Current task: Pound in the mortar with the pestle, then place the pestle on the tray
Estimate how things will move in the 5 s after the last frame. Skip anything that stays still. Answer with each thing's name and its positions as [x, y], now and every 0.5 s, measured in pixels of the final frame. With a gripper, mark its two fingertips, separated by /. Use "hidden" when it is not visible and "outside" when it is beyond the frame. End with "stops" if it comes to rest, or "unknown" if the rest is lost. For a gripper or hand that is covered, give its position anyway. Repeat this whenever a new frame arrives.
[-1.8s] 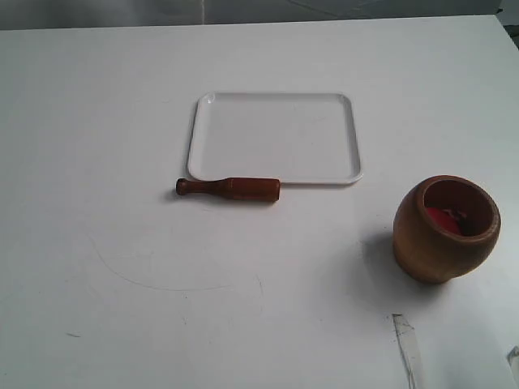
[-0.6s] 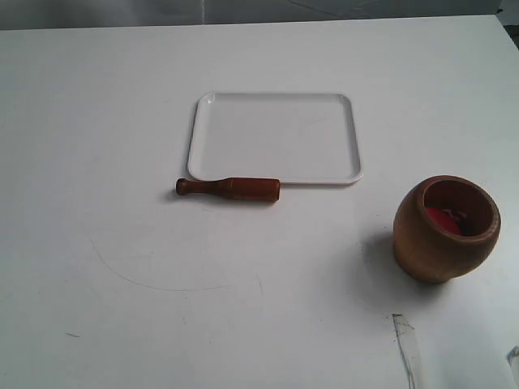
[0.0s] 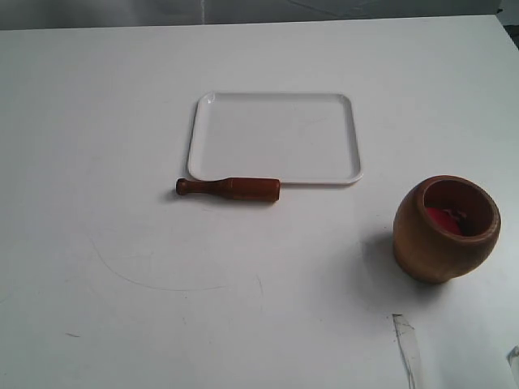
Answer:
brown wooden pestle: [229, 189] [229, 189] [229, 189] [229, 189] [229, 189] [229, 189] [231, 196] [233, 205] [240, 207] [238, 175] hidden
robot's right gripper: outside outside outside outside [241, 147]/[241, 147] [202, 166]/[206, 154] [196, 217]/[198, 184] [198, 219]/[200, 198] [214, 226]/[213, 211] [205, 186]/[207, 171] [345, 17]/[368, 1]

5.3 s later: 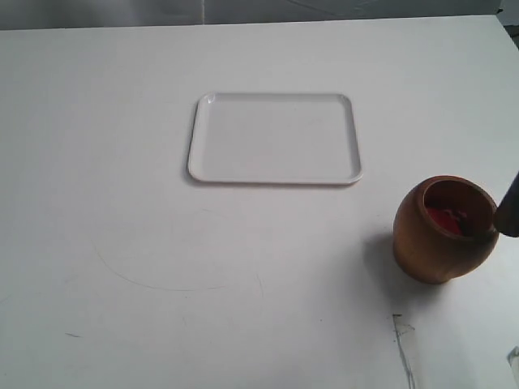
brown wooden pestle: hidden hidden hidden [358, 142] [293, 251] hidden [476, 91] [496, 107] [498, 164] [491, 162] hidden
robot's right gripper: outside outside [498, 37]/outside [285, 129]/[303, 117] [302, 164]/[320, 154] [517, 186]/outside outside [496, 53]/outside [506, 114]/outside [470, 116]/[494, 108] outside

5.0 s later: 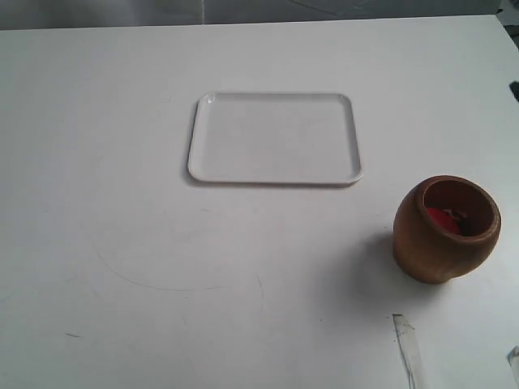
brown wooden pestle: hidden [440, 157] hidden hidden hidden [354, 34] [495, 2] hidden [467, 65] [482, 141] [480, 153]
robot's right gripper: outside [391, 119]/[409, 100] outside [375, 79]/[397, 72] outside outside outside outside outside [493, 96]/[514, 93] [471, 135]/[491, 133]

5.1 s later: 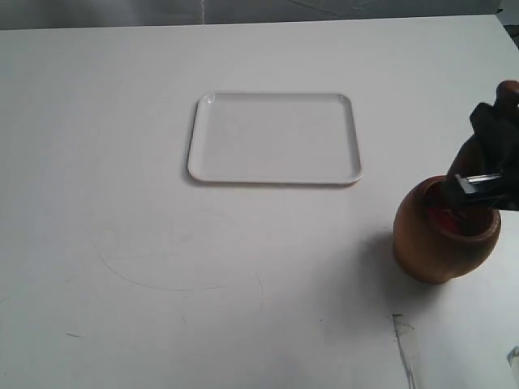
brown wooden pestle: [478, 152] [470, 177] [500, 141] [495, 144] [466, 173] [483, 147] [468, 160] [476, 152] [419, 90] [299, 79] [266, 124]
robot's right gripper: [484, 104]/[505, 102] [460, 148]/[480, 143] [492, 96]/[515, 92] outside [451, 152]/[471, 146] [505, 68]/outside [452, 145]/[473, 138] [461, 126]/[481, 121] outside [262, 60]/[276, 54] [242, 107]/[254, 102]

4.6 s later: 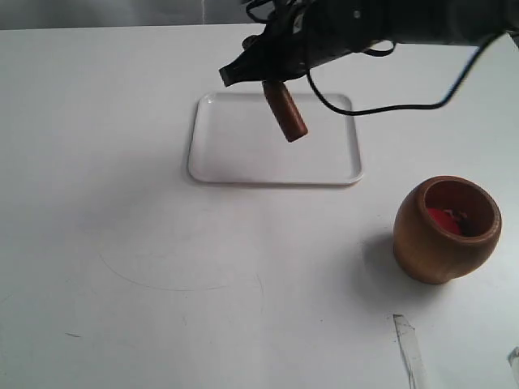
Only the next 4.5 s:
brown wooden pestle: [275, 92] [264, 132] [261, 134] [244, 148] stops
robot's right gripper: [251, 70]/[265, 64] [244, 119]/[255, 113] [239, 101]/[258, 92] outside [131, 227]/[131, 227] [220, 197]/[220, 197] [515, 125]/[515, 125] outside outside outside

